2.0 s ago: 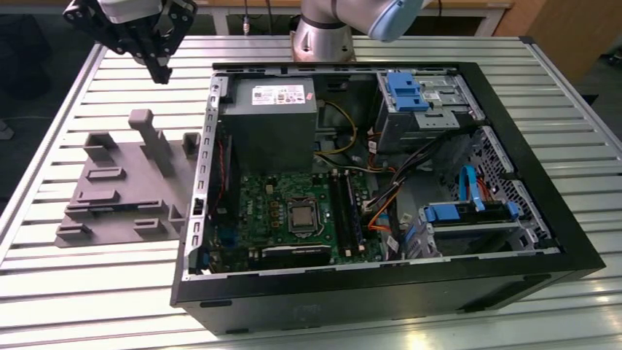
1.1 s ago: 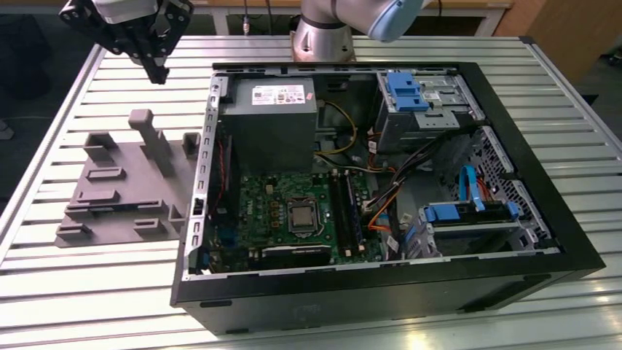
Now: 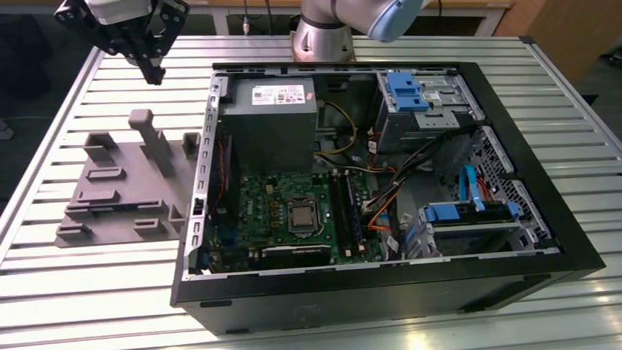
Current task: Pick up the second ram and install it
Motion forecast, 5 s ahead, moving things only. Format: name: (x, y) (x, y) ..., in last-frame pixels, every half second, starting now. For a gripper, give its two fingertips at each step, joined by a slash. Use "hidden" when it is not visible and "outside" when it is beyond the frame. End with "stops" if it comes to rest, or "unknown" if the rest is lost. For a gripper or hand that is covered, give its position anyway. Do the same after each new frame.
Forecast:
gripper: (160, 86)/(159, 86) (158, 87)/(158, 87) (157, 88)/(156, 88) (155, 90)/(155, 90) (154, 92)/(153, 92) (152, 93)/(151, 93) (150, 94)/(150, 94) (148, 94)/(148, 94) (146, 95)/(146, 95) stops

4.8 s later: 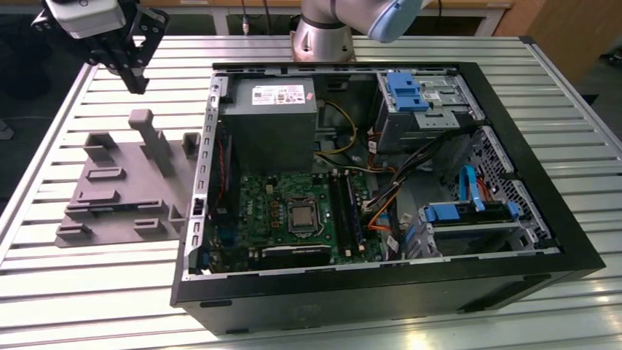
gripper: (143, 96)/(143, 96) (142, 96)/(141, 96) (140, 97)/(139, 97) (138, 97)/(137, 97) (136, 97)/(136, 97) (134, 98)/(134, 98) (132, 99)/(131, 98) (130, 99)/(129, 99) (128, 99)/(127, 99) stops

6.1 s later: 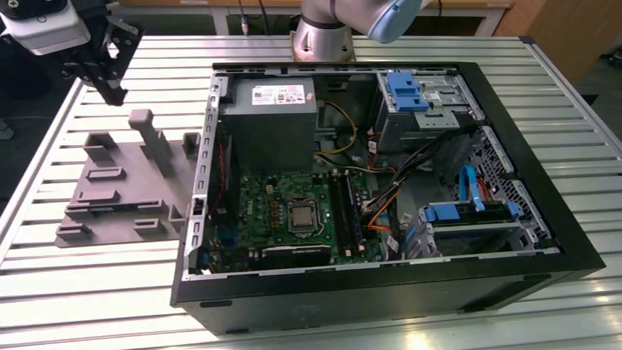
gripper: (122, 107)/(121, 107) (120, 110)/(120, 110) (118, 113)/(118, 113) (115, 118)/(115, 118) (113, 120)/(113, 120) (111, 123)/(110, 123) (108, 125)/(108, 125) (106, 127)/(105, 127) (104, 129)/(103, 129) (102, 131)/(101, 131) (100, 133)/(99, 133)

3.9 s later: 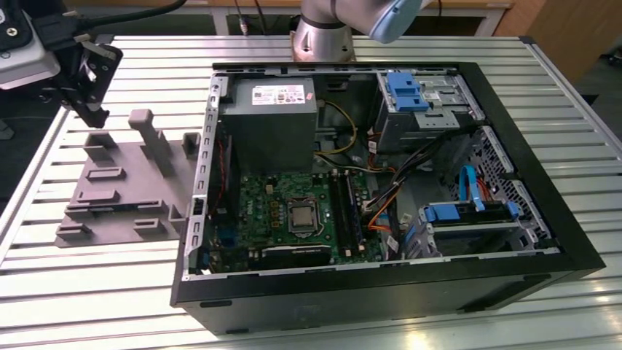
gripper: (104, 129)/(104, 129) (102, 131)/(102, 131) (100, 133)/(100, 133) (99, 135)/(98, 135) (97, 137)/(97, 137) (96, 140)/(96, 140) (96, 142)/(95, 142) (92, 145)/(91, 145) (88, 147)/(88, 147) (85, 149)/(85, 149) (83, 150)/(82, 150)

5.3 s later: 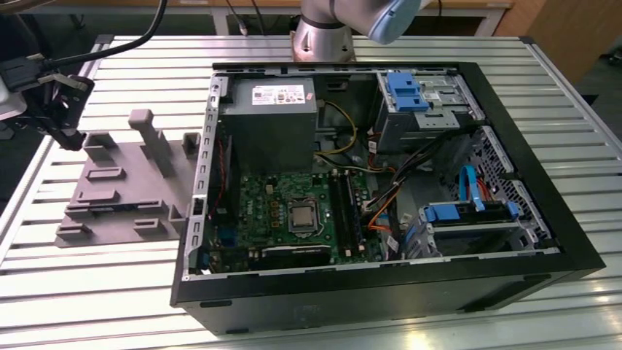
gripper: (81, 151)/(81, 151) (79, 153)/(78, 153) (77, 154)/(76, 154) (75, 156)/(75, 156) (75, 158)/(74, 158) (74, 159)/(74, 159) stops

